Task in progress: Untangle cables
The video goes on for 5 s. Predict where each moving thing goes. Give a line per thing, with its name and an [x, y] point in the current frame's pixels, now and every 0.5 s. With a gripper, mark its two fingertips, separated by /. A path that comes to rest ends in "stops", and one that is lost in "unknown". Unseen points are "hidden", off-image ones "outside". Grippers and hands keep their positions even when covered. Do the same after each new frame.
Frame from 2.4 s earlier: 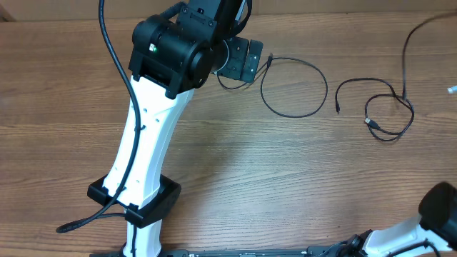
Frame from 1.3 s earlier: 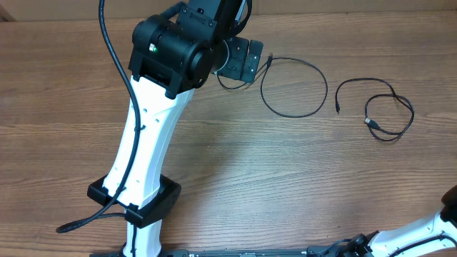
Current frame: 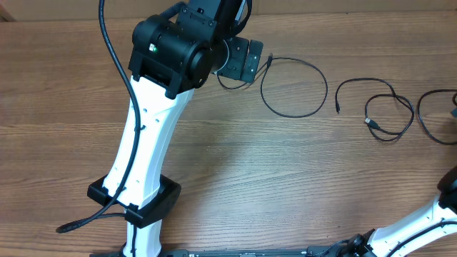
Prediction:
black cable with silver USB plug: [382, 109] [382, 109] [382, 109] [382, 109] [382, 109] [382, 108] [390, 104] [422, 83] [433, 49] [410, 53] [399, 58]
robot's right gripper: outside outside outside outside [401, 109]/[427, 134] [401, 127]/[405, 131] [401, 124]/[401, 124] outside outside [449, 4]/[449, 4] [416, 14]/[445, 33]

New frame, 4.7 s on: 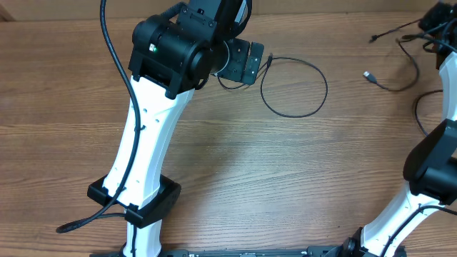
thin black cable: [280, 84] [280, 84] [280, 84] [280, 84] [280, 84] [280, 84] [279, 85] [297, 79] [320, 70] [395, 107] [416, 137]
black cable with silver USB plug: [401, 54] [398, 61] [396, 65] stops
robot's left gripper: [208, 52]/[253, 63] [208, 52]/[253, 63] [210, 53]/[255, 65] [206, 58]/[250, 75] [94, 89]/[152, 86] [89, 109]/[139, 99] [93, 107]/[142, 97] [98, 107]/[147, 98] [108, 103]/[156, 93] [124, 101]/[170, 90] [136, 101]/[181, 91]
robot's right gripper: [438, 13]/[444, 17] [406, 11]/[435, 30] [327, 37]/[358, 48] [282, 47]/[309, 64] [258, 45]/[283, 65] [238, 68]/[257, 91] [255, 67]/[255, 68] [258, 68]/[258, 68] outside outside outside

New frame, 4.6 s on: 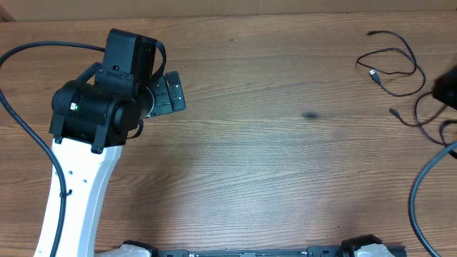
thin black cable: [418, 120] [415, 143] [419, 156] [421, 160] [420, 151] [401, 144] [372, 141] [355, 139] [365, 137] [369, 136] [371, 137]
robot's left gripper: [128, 101]/[174, 91] [137, 102]/[182, 92] [139, 101]/[184, 92] [140, 97]/[184, 88] [140, 96]/[185, 87] [142, 95]/[187, 86] stops
robot's right gripper: outside outside outside outside outside [403, 106]/[403, 106] [330, 92]/[331, 92] [354, 122]/[354, 122] [382, 151]/[382, 151] [355, 150]/[380, 173] [370, 108]/[399, 133]

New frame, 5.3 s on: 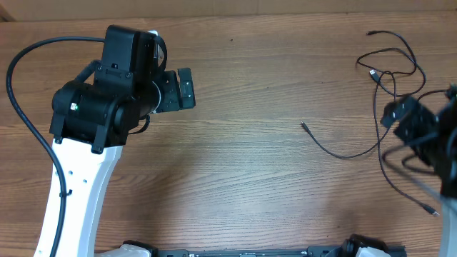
robot's left gripper: [145, 92]/[189, 86] [122, 105]/[171, 99] [73, 156]/[133, 161] [58, 151]/[117, 144] [73, 137]/[130, 135] [84, 133]/[140, 135] [86, 133]/[142, 136] [80, 132]/[137, 131] [90, 120]/[146, 119] [103, 102]/[156, 101] [104, 100]/[157, 100]
robot's right gripper: [389, 110]/[424, 138] [378, 158]/[424, 169] [369, 162]/[415, 170] [369, 162]/[414, 170] [392, 107]/[427, 134] [416, 64]/[431, 94] [416, 62]/[428, 93] [425, 70]/[430, 106] [411, 76]/[410, 108] [387, 51]/[383, 82] [390, 60]/[389, 86]

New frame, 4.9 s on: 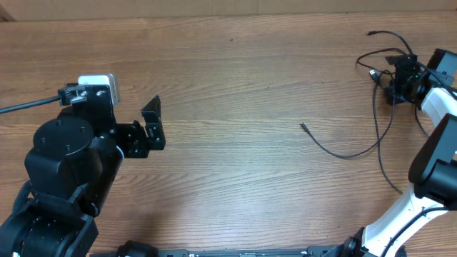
robot's right gripper: [388, 60]/[386, 87] [399, 53]/[400, 79] [393, 67]/[396, 88] [395, 76]/[395, 76] [422, 22]/[422, 22] [432, 23]/[442, 39] [436, 66]/[456, 96] [394, 80]/[421, 104] [342, 79]/[373, 96] [354, 51]/[385, 68] [434, 36]/outside

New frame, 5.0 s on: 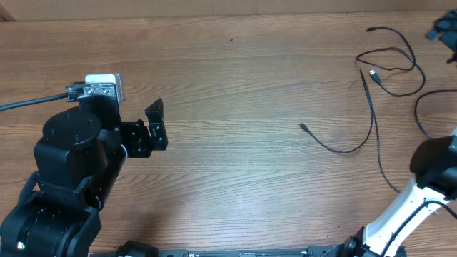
black cable with silver USB plug: [396, 62] [396, 62] [396, 62] [393, 60] [396, 57] [417, 52] [434, 45] [422, 43] [414, 50] stops
robot's left gripper: [108, 103]/[160, 102] [110, 101]/[161, 100] [113, 102]/[164, 101] [113, 103]/[164, 102] [113, 103]/[164, 102] [113, 100]/[164, 98] [126, 90]/[174, 87] [112, 76]/[165, 74] [108, 78]/[163, 79] [94, 115]/[151, 121] [86, 150]/[143, 158]
robot's right gripper: [434, 36]/outside [403, 65]/[416, 95] [363, 45]/[368, 75] [380, 69]/[380, 70] [393, 49]/[393, 49] outside outside [441, 17]/[444, 20] [436, 15]/outside outside [409, 74]/[453, 95]

